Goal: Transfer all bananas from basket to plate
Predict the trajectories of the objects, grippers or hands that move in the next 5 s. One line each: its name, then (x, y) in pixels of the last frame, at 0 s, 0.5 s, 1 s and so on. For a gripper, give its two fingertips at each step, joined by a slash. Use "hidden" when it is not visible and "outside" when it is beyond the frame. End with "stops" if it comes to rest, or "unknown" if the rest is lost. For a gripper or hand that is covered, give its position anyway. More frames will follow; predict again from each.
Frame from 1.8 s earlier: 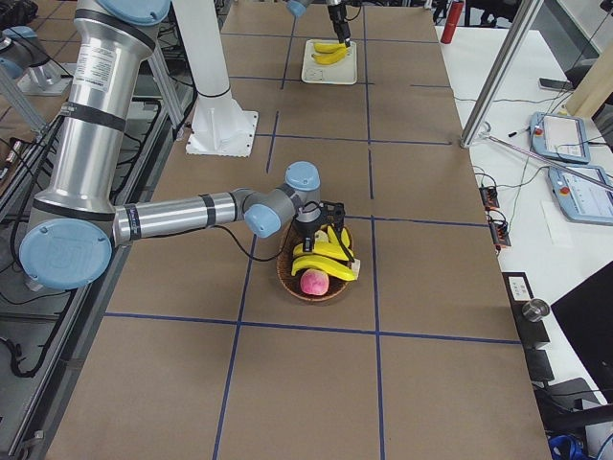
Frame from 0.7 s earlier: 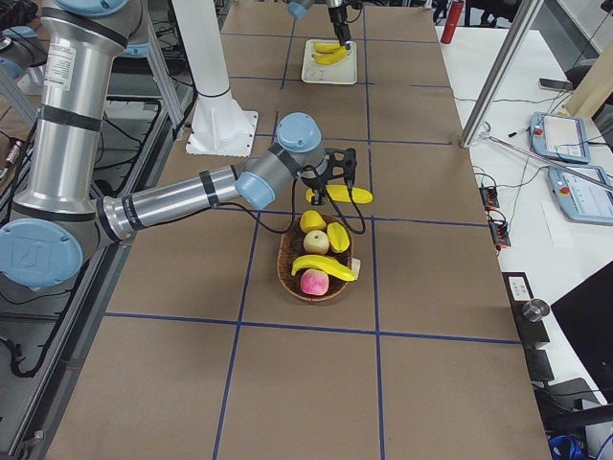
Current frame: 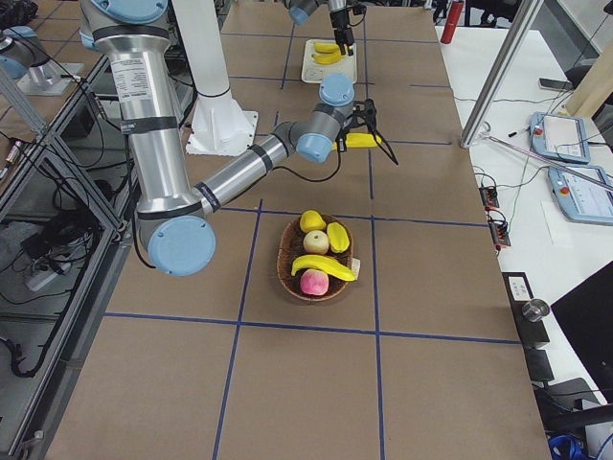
yellow banana: (356, 141) (347, 109) (338, 85) (329, 79) (327, 77) (326, 76) (325, 74) (330, 70) (335, 65) stops
robot's left gripper: (343, 56)/(350, 57) (339, 65)/(346, 61) (337, 67)/(344, 61) (331, 71)/(336, 65) (324, 78)/(329, 71) (324, 81)/(329, 75) (323, 85)/(325, 82) (325, 85)/(327, 83) (341, 76)/(343, 77) (340, 65)/(341, 68) (335, 60)/(337, 64)
robot's right gripper: (340, 137)/(341, 147) (335, 101)/(337, 111) (320, 82)/(322, 92) (313, 79)/(315, 88) (310, 76)/(313, 85) (308, 73)/(311, 83) (307, 73)/(309, 83) (304, 63)/(309, 87) (305, 66)/(311, 90) (308, 70)/(312, 94) (310, 69)/(313, 93)

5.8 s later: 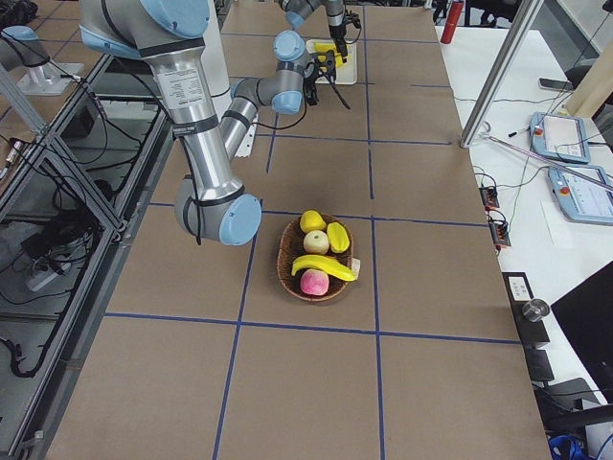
yellow banana: (324, 265) (324, 265) (324, 265) (324, 265) (324, 265) (324, 265) (324, 265) (324, 265) (321, 261) (318, 253) (332, 196)
robot's right gripper: (315, 76)/(317, 101) (322, 126)/(320, 150) (324, 178)/(321, 200) (324, 214)/(320, 233) (325, 239)/(320, 256) (321, 251)/(316, 268) (319, 253)/(314, 268) (316, 258)/(314, 269) (315, 260)/(313, 267) (311, 247)/(310, 254) (321, 195)/(321, 205)

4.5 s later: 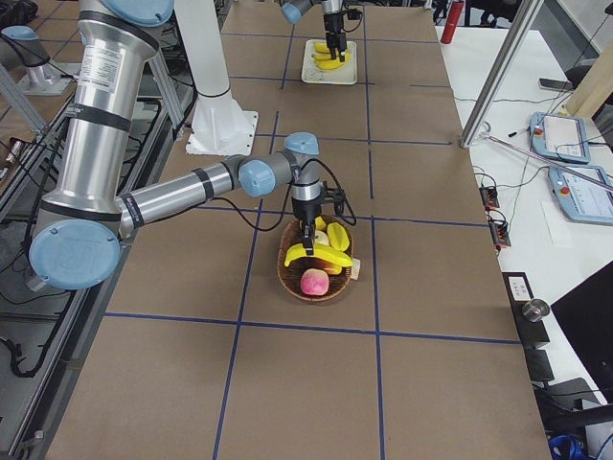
yellow banana: (318, 253) (332, 195) (340, 142) (335, 100) (328, 87) (321, 78) (319, 75) (322, 76) (324, 76) (327, 74) (331, 70)
robot's left gripper: (334, 61)/(342, 63) (334, 61)/(342, 63) (334, 62)/(342, 62) (331, 65)/(341, 61) (326, 73)/(337, 66) (318, 80)/(329, 73) (315, 81)/(323, 76) (317, 81)/(320, 79) (323, 81)/(327, 79) (334, 81)/(338, 82) (336, 71)/(339, 73)
robot's right gripper: (311, 246)/(310, 254) (321, 194)/(322, 204) (337, 133)/(338, 143) (323, 95)/(324, 105) (308, 79)/(308, 89) (303, 72)/(304, 81) (302, 71)/(303, 81) (301, 67)/(302, 84) (301, 61)/(303, 86) (309, 74)/(310, 99) (312, 82)/(313, 107)

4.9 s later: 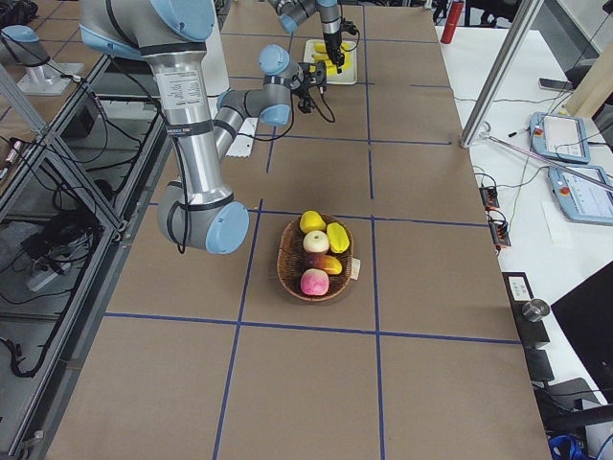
robot's left gripper: (335, 71)/(339, 74) (336, 69)/(340, 72) (338, 62)/(345, 69) (349, 41)/(354, 51) (363, 5)/(363, 17) outside outside outside stops
robot's right gripper: (312, 82)/(313, 107) (312, 82)/(313, 107) (317, 90)/(317, 115) (337, 126)/(337, 149) (356, 171)/(364, 194) (366, 239)/(380, 269) (353, 268)/(364, 302) (349, 296)/(357, 332) (345, 309)/(350, 346) (344, 304)/(346, 341) (336, 306)/(336, 343)

